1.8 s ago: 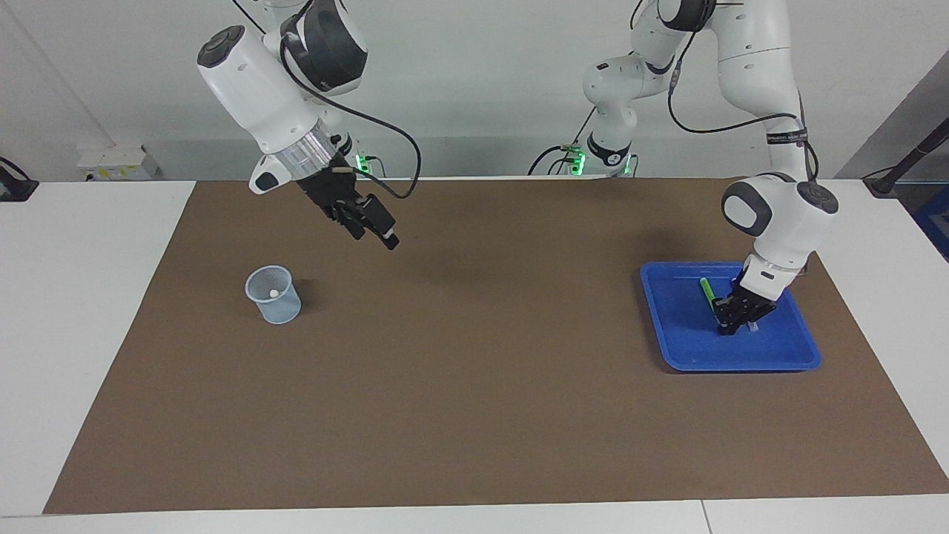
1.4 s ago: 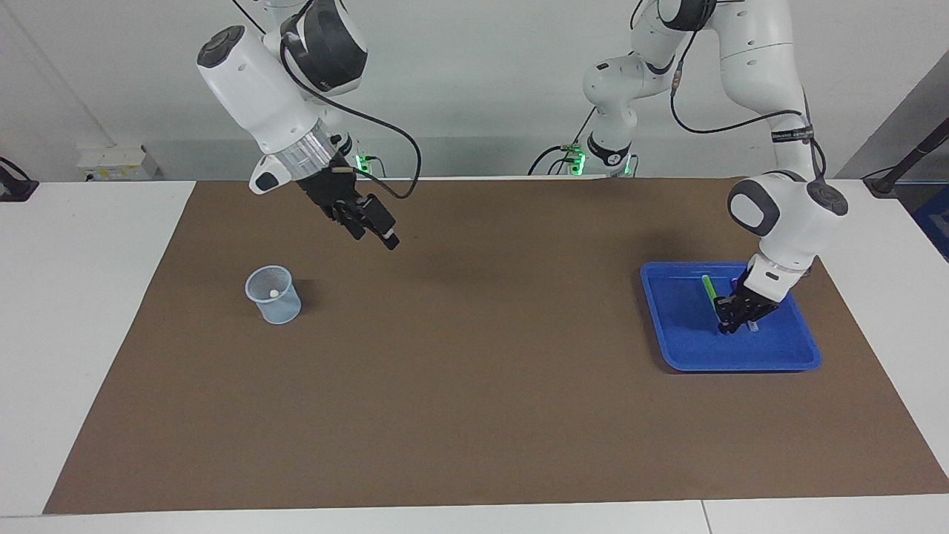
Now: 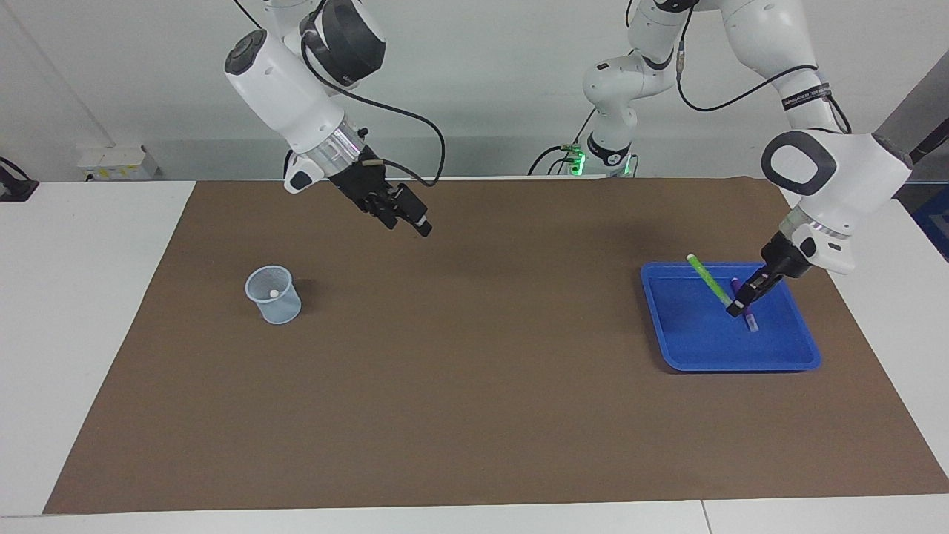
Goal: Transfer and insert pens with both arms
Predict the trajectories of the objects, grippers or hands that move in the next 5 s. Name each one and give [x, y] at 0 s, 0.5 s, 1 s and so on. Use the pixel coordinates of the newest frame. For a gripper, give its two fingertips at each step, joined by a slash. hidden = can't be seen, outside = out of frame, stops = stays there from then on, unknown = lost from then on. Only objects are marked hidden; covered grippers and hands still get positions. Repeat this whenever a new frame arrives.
green pen: [710, 282] [717, 282] [725, 292] [694, 291] [665, 276] [635, 261] [608, 254] [593, 253] [583, 246] stops
robot's left gripper: [734, 314]/[737, 312] [745, 311]/[746, 307] [759, 315]/[757, 311] [725, 312]/[722, 308] [684, 296]/[680, 292] [674, 279]/[670, 276] [636, 271]/[631, 267] [620, 268]/[615, 264] [606, 260]/[601, 257] stops
robot's right gripper: [394, 227]/[426, 233] [424, 220]/[456, 227] [459, 221]/[492, 224] [483, 231]/[516, 232] [489, 235]/[523, 235] [488, 228]/[525, 225] [509, 226]/[546, 218] [535, 240]/[571, 232] [556, 248]/[588, 242] stops

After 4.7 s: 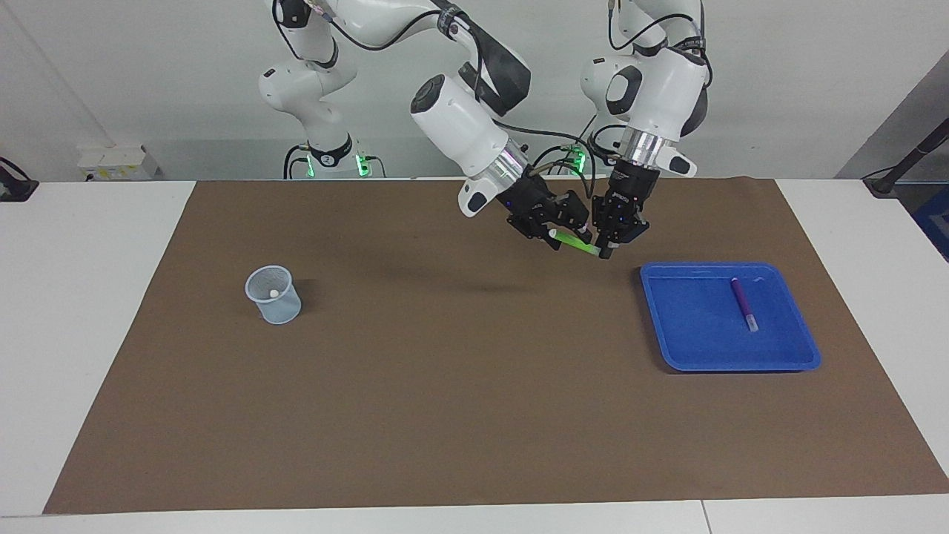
green pen: [578, 243] [577, 242] [577, 241] [575, 240] [577, 242] [542, 251] [408, 261] [280, 267] [244, 279] [263, 287] [276, 298]
robot's left gripper: [604, 258]/[599, 254] [604, 257]/[599, 253] [604, 255]/[599, 252] [602, 255]/[597, 251] [603, 255]/[598, 251] [622, 256]/[594, 238] [633, 257]/[613, 238] [655, 248]/[660, 230] [677, 240]/[695, 228] [688, 238]/[718, 231] [704, 251]/[737, 247]
robot's right gripper: [560, 243]/[588, 237] [558, 245]/[583, 239] [555, 247]/[581, 241] [566, 245]/[576, 243] [567, 245]/[576, 242] [540, 255]/[550, 253] [430, 272]/[440, 268] [268, 273]/[278, 267] [246, 290]/[256, 284] [255, 287]/[265, 281] [232, 287]/[274, 265]

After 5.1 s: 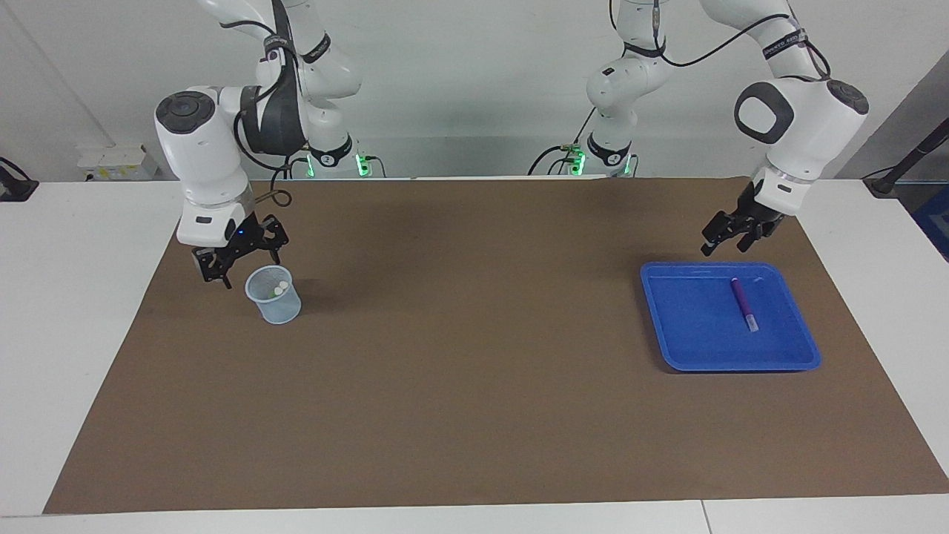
robot's left gripper: [707, 253]/[740, 249] [723, 269]/[757, 265] [732, 282]/[767, 278] [741, 299]/[777, 297] [745, 315]/[781, 314] [747, 321]/[781, 321] [747, 324]/[780, 325] [746, 330]/[777, 331] [749, 332]/[772, 333] [753, 334]/[767, 334] [752, 335]/[760, 336]
robot's right gripper: [229, 286]/[274, 264] [224, 239]/[274, 221] [220, 194]/[272, 182] [227, 180]/[279, 171] [226, 174]/[279, 164] [228, 179]/[279, 170] [226, 176]/[277, 167] [227, 177]/[278, 168] [228, 177]/[280, 168] [244, 173]/[295, 162] [232, 177]/[284, 164]

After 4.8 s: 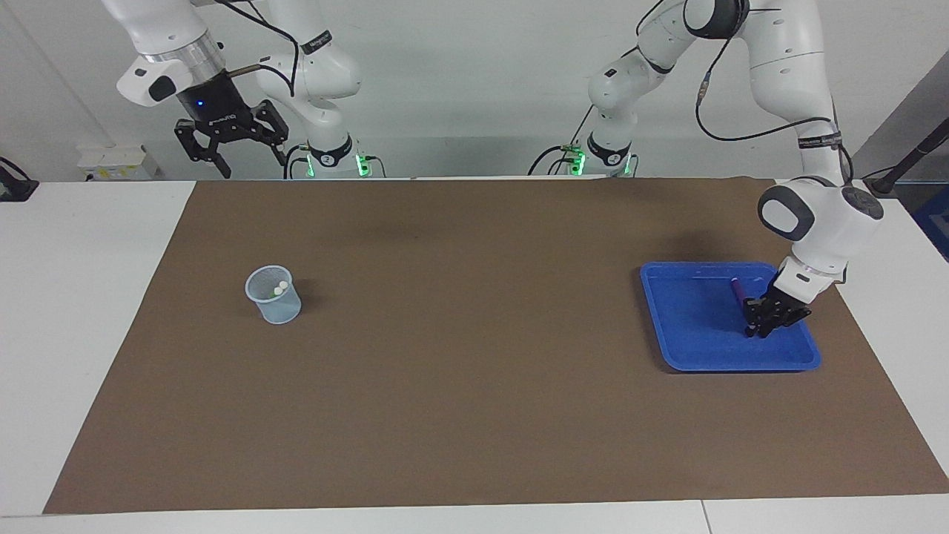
purple pen: [744, 304] [744, 304] [744, 304] [744, 304] [743, 304] [744, 303] [747, 298] [751, 294] [754, 291] [761, 287] [764, 286]
robot's left gripper: [751, 335]/[763, 335] [746, 335]/[763, 336] [746, 334]/[766, 335] [752, 335]/[764, 335] [756, 335]/[762, 335] [753, 334]/[759, 335] [757, 330]/[763, 330] [767, 325]/[773, 324] [779, 322]/[783, 320] [798, 311]/[800, 308] [804, 308]/[802, 303]
robot's right gripper: [230, 175]/[282, 163] [226, 176]/[280, 163] [229, 164]/[283, 151] [276, 166]/[326, 152] [291, 198]/[337, 186] [312, 200]/[357, 190] [313, 200]/[358, 190] [320, 198]/[363, 187] [317, 197]/[360, 187] [320, 196]/[362, 185] [326, 194]/[367, 182]

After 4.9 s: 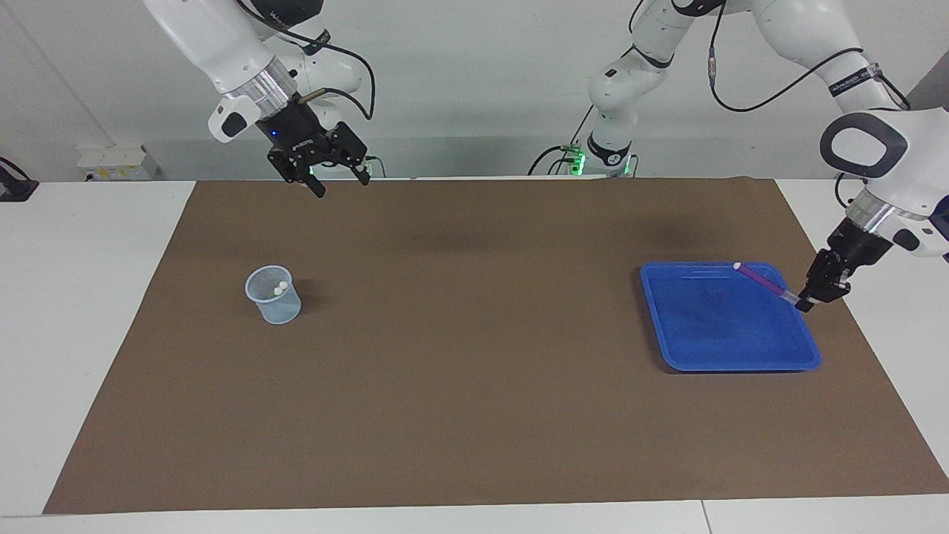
purple pen: [768, 283] [755, 291] [730, 290] [688, 279] [633, 267] [605, 265] [586, 259] [579, 254] stops
robot's left gripper: [804, 308]/[803, 304] [794, 310]/[791, 306] [764, 307]/[760, 302] [722, 292]/[717, 288] [672, 281]/[667, 277] [643, 278]/[638, 274] [621, 271]/[617, 267] [615, 267]/[611, 263] stops
robot's right gripper: [324, 194]/[366, 183] [331, 191]/[371, 179] [384, 190]/[421, 181] [430, 194]/[465, 184] [455, 210]/[490, 201] [487, 220]/[524, 207] [520, 248]/[559, 236] [525, 253]/[561, 242] [536, 259]/[566, 251] [549, 258]/[567, 252] [557, 255]/[566, 253]

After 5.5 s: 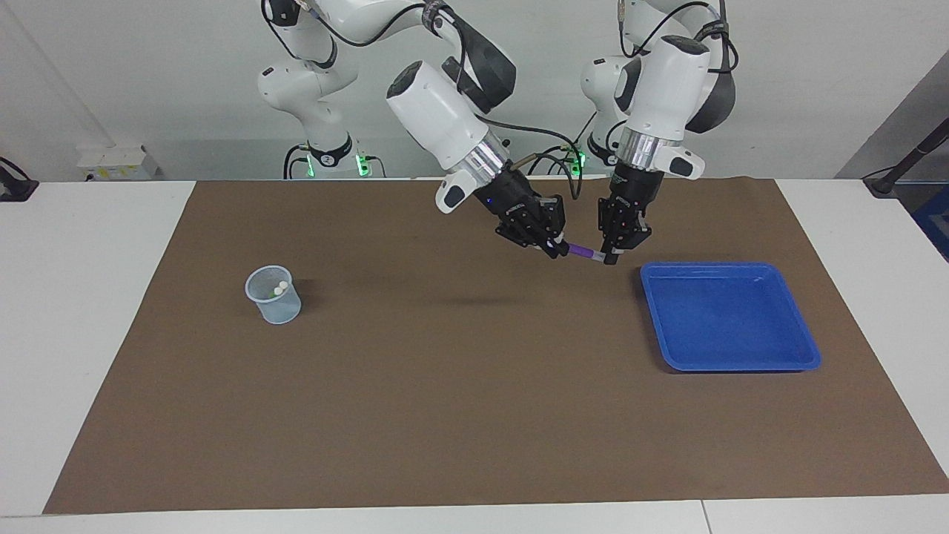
purple pen: [575, 251] [574, 251] [500, 254] [395, 258] [284, 261] [258, 280] [270, 288] [279, 297] stops
robot's left gripper: [610, 264]/[606, 260] [617, 267]/[601, 252] [625, 266]/[600, 243] [631, 267]/[612, 243] [652, 256]/[660, 232] [675, 235]/[704, 221] [701, 226]/[737, 217] [713, 221]/[754, 215] [709, 216]/[752, 211] [706, 214]/[755, 210] [716, 216]/[765, 211]
robot's right gripper: [557, 256]/[565, 253] [557, 258]/[565, 255] [518, 267]/[527, 264] [410, 274]/[419, 270] [283, 268]/[292, 263] [256, 290]/[265, 285] [264, 289]/[273, 284] [238, 289]/[280, 269] [212, 217]/[265, 200] [239, 166]/[292, 159] [235, 185]/[289, 179]

